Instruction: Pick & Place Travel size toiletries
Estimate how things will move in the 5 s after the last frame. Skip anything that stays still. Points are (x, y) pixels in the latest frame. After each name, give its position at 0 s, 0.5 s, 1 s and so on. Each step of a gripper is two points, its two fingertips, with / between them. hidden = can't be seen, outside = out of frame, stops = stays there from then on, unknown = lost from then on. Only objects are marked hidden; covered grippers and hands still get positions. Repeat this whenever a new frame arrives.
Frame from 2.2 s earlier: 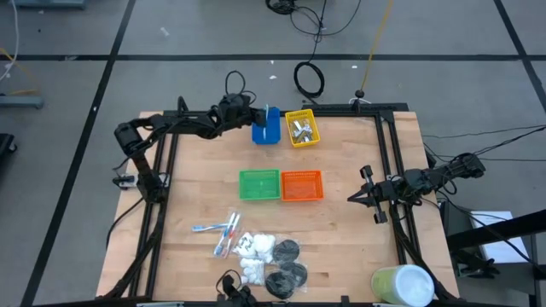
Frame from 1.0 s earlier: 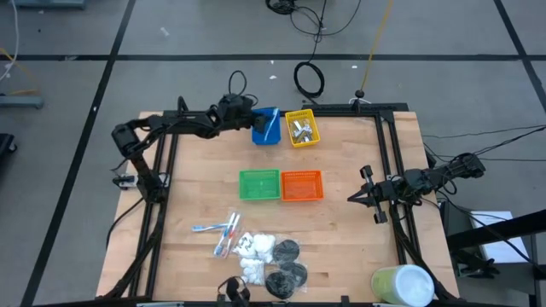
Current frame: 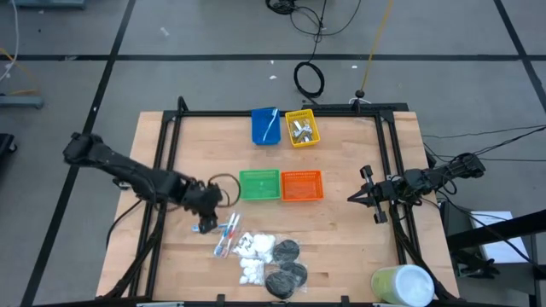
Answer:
blue wrapped toothbrush: (211, 227) (211, 227) (212, 227) (213, 220) (213, 202) (215, 178) (228, 128) (250, 104) (262, 108) (264, 115) (266, 118)
blue wrapped toothbrush: (225, 234) (225, 234) (226, 233) (226, 230) (226, 225) stops
robot's left gripper: (215, 209)/(218, 219) (216, 220)/(218, 231) (215, 220)/(217, 231) (219, 219)/(219, 220) (208, 215)/(208, 215) (215, 178)/(216, 178) (231, 127)/(232, 127) (250, 101)/(251, 101) (268, 107)/(268, 107) (265, 117)/(266, 117) (267, 120)/(269, 121)

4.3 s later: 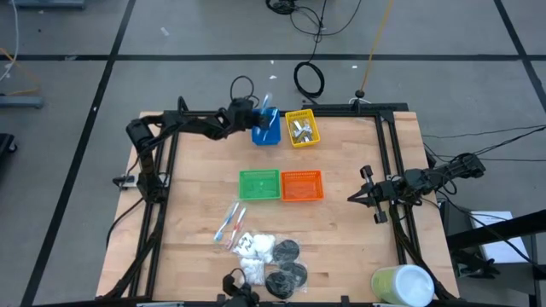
blue wrapped toothbrush: (226, 222) (226, 222) (226, 222) (226, 222) (226, 222) (226, 222) (221, 219) (215, 216) (227, 193) (246, 139) (257, 111)
robot's left gripper: (264, 115)/(264, 115) (267, 120)/(268, 120) (265, 120)/(272, 122) (257, 136)/(262, 145) (230, 199)/(234, 210) (223, 215)/(230, 222) (222, 219)/(227, 225) (212, 216)/(213, 216) (221, 194)/(221, 195) (258, 146)/(258, 146) (264, 101)/(264, 101)

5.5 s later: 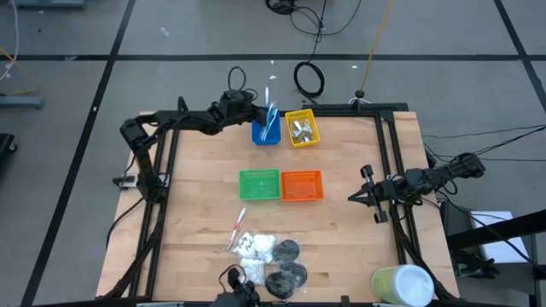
blue wrapped toothbrush: (266, 110) (261, 114) (262, 120) stops
robot's left gripper: (268, 109)/(268, 109) (262, 113)/(263, 113) (262, 119)/(263, 120) (260, 118)/(267, 121) (258, 111)/(265, 117) (242, 155)/(248, 164) (235, 209)/(239, 221) (231, 218)/(239, 227) (214, 214)/(223, 222) (212, 217)/(222, 222) (216, 219)/(217, 220)

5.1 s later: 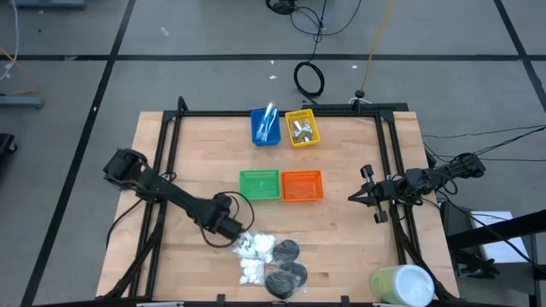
red wrapped toothbrush: (234, 227) (243, 196) (254, 160) (263, 121) (263, 103) (261, 106) (258, 110) (257, 119) stops
robot's left gripper: (214, 217)/(216, 218) (220, 190)/(221, 191) (261, 167)/(261, 168) (269, 114)/(270, 115) (261, 98)/(261, 99) (261, 103)/(262, 103) (259, 108)/(260, 109) (258, 116)/(259, 116) (255, 119)/(257, 120) (254, 119)/(261, 121) (266, 123)/(271, 131)

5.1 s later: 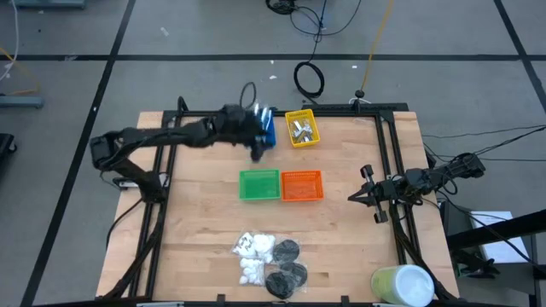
bag of cotton balls: (264, 246) (264, 246) (263, 246) (262, 244) (264, 235) (261, 199) (253, 177) (251, 181) (251, 185) stops
robot's left gripper: (272, 134)/(276, 143) (276, 214)/(272, 227) (264, 235)/(261, 248) (259, 231)/(258, 242) (261, 233)/(261, 234) (261, 193)/(261, 194) (252, 172)/(252, 172) (249, 177)/(249, 177) (249, 178)/(250, 184) (251, 175)/(253, 186) (252, 214)/(251, 225)

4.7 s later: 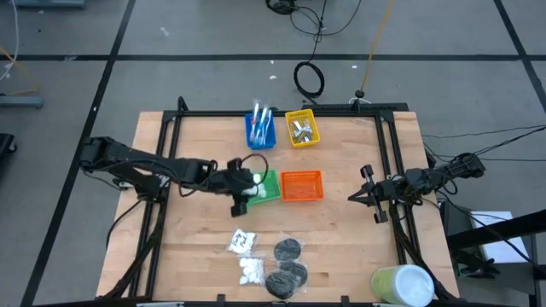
bag of small white items: (241, 241) (243, 241) (244, 241) (245, 240) (250, 222) (259, 192) (263, 182) (264, 187) stops
robot's left gripper: (256, 184)/(257, 195) (246, 232)/(245, 243) (246, 233)/(247, 243) (246, 235)/(246, 240) (251, 224)/(251, 224) (259, 181)/(259, 181) (266, 180)/(266, 180) (265, 185)/(265, 186) (264, 185)/(267, 190) (263, 177)/(267, 192) (253, 233)/(251, 249)

